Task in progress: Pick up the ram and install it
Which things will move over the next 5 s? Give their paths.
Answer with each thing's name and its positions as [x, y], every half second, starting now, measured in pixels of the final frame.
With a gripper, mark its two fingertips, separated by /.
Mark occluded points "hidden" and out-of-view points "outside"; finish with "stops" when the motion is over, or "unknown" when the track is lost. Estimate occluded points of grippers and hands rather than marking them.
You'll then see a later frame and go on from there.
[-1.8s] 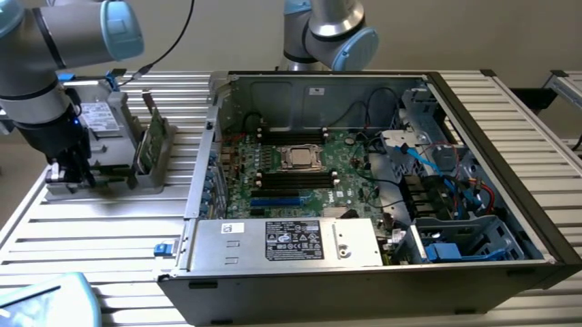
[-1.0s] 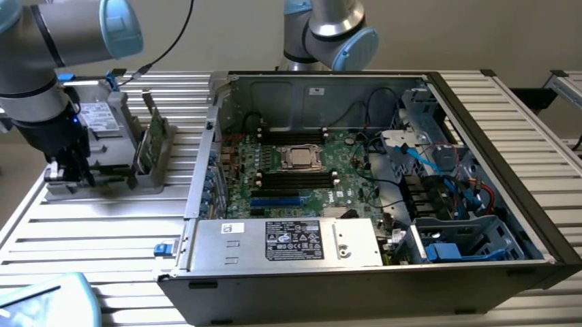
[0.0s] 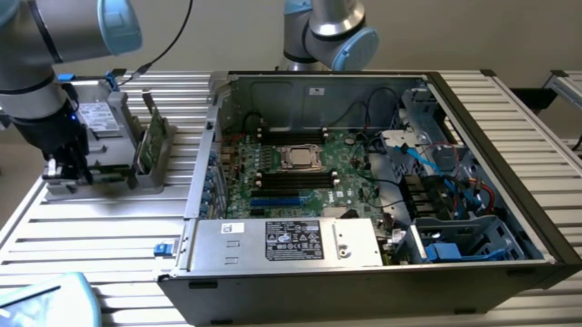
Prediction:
green RAM stick: [85, 180] [84, 179] [83, 177] [82, 176] [81, 175] [80, 174] [79, 172] stops
gripper: [85, 180]/[84, 182] [84, 178]/[83, 181] [83, 177]/[82, 179] [82, 175]/[81, 178] [81, 174]/[80, 176] [80, 173]/[79, 175] stops

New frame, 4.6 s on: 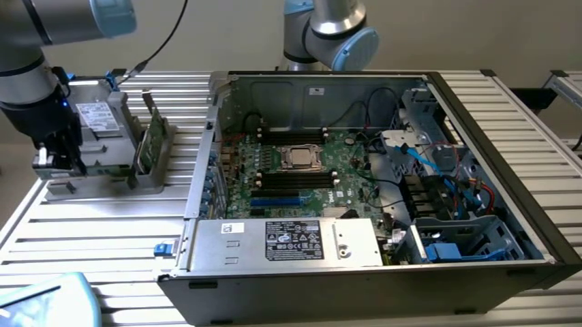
green RAM stick: [77, 171] [76, 169] [74, 167] [72, 164] [69, 160] [66, 156] [63, 151] [60, 146] [56, 142] [52, 137] [49, 132]
gripper: [78, 171]/[78, 173] [77, 169]/[76, 171] [75, 166]/[74, 168] [72, 163]/[72, 164] [70, 159]/[69, 161] [67, 155]/[67, 157] [64, 151]/[63, 152] [60, 145]/[59, 147] [56, 140]/[56, 141] [53, 135]/[53, 137] [50, 130]/[49, 132]

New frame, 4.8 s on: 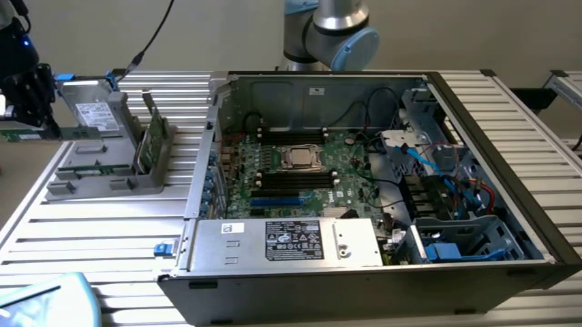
green RAM stick: [50, 134] [47, 129] [44, 124] [41, 120] [40, 118] [42, 118] [44, 118] [47, 114] [49, 109] [53, 104] [59, 100]
gripper: [51, 132]/[51, 134] [48, 127]/[47, 129] [45, 122]/[44, 124] [41, 117]/[40, 119] [41, 117]/[40, 118] [41, 117]/[40, 118] [46, 116]/[45, 118] [46, 112]/[45, 114] [50, 107]/[49, 109] [55, 103]/[54, 104] [63, 99]/[63, 100]

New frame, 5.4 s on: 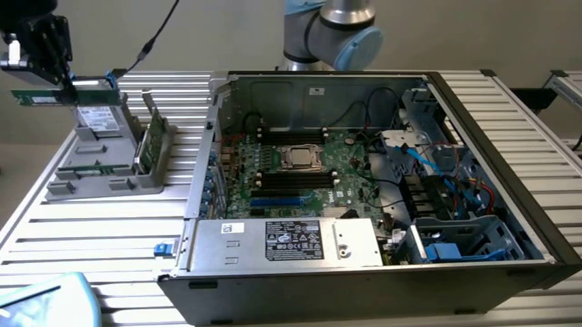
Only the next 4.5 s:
green RAM stick: [65, 97] [77, 94] [88, 91] [100, 88] [115, 85] [128, 82] [141, 81] [154, 80] [167, 79] [176, 78]
gripper: [71, 96]/[70, 97] [82, 93]/[81, 94] [94, 90]/[93, 91] [106, 87]/[105, 89] [119, 84]/[118, 86] [131, 82]/[131, 83] [145, 80]/[144, 81] [159, 78]/[159, 80] [173, 78]/[173, 79] [185, 77]/[185, 79]

